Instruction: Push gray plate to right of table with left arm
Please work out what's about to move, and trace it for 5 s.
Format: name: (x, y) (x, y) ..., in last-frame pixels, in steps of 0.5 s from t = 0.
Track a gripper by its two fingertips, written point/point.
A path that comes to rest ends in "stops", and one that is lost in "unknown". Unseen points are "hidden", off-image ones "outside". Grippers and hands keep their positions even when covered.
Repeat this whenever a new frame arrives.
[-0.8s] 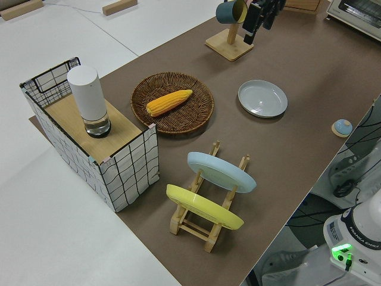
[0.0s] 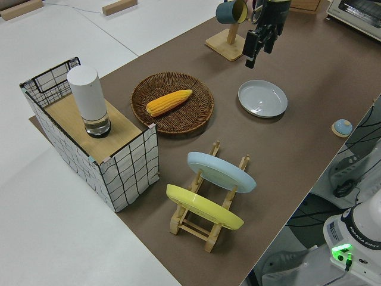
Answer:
gray plate: (263, 98) (263, 98) (263, 98) (264, 96) (265, 94) (266, 91) (281, 82) (295, 72) (306, 64) (309, 62) (313, 59)
black robot gripper: (249, 67)/(267, 52) (248, 86)/(264, 70) (247, 105)/(261, 88) (252, 107)/(262, 94) (258, 109)/(263, 100) (264, 110)/(265, 105) (278, 99)/(280, 95) (293, 89)/(295, 85) (304, 81)/(307, 76) (305, 79)/(312, 71) (306, 78)/(316, 66)

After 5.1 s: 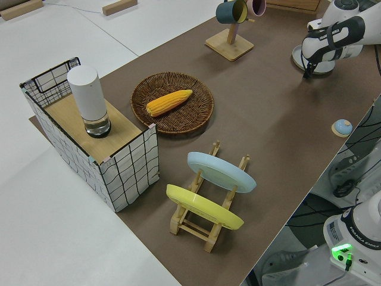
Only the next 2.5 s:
black robot gripper: (306, 77)/(317, 66) (292, 73)/(304, 61) (275, 67)/(288, 55) (254, 60)/(267, 47) (251, 49)/(266, 36) (252, 37)/(269, 24)

